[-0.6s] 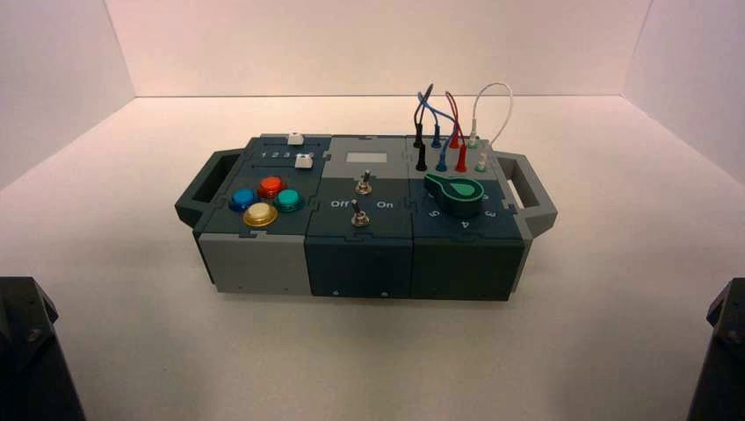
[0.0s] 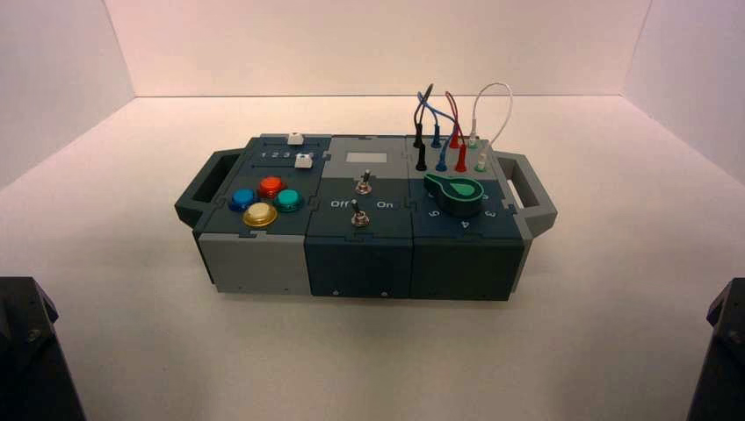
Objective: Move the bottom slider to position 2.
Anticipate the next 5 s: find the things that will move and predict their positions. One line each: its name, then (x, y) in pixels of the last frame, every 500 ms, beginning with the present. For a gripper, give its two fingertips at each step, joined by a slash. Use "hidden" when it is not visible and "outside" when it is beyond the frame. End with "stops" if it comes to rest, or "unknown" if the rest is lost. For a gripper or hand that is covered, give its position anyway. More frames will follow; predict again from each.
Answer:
robot's left gripper: outside outside (147, 51)/(147, 51) (154, 68)/(155, 68) (154, 70)/(154, 70) (151, 74)/(152, 74) (150, 75)/(150, 75) (149, 76)/(149, 76) (152, 75)/(152, 75) stops
robot's right gripper: outside outside (598, 22)/(598, 22) (533, 50)/(533, 50) (454, 74)/(454, 74) (412, 96)/(412, 96) (368, 109)/(369, 109) (330, 130)/(330, 130) (323, 148)/(324, 148) (323, 151)/(323, 151) (320, 153)/(320, 153)

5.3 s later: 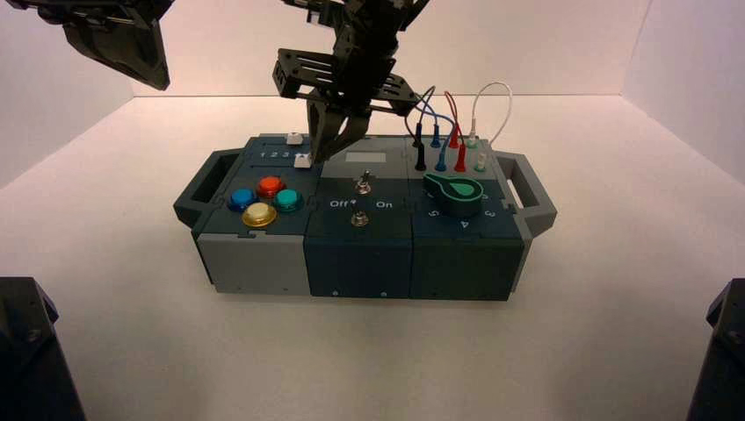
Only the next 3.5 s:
white slider knob: (303, 160) (299, 160) (293, 160) (287, 160) (278, 160) (269, 160) (261, 160) (255, 160)
robot's right gripper: (319, 154)/(319, 154) (314, 155)/(314, 155) (312, 156)/(313, 156) (302, 156)/(302, 156) (293, 160)/(293, 160) (282, 160)/(282, 160) (278, 160)/(278, 160) (264, 163)/(264, 163)

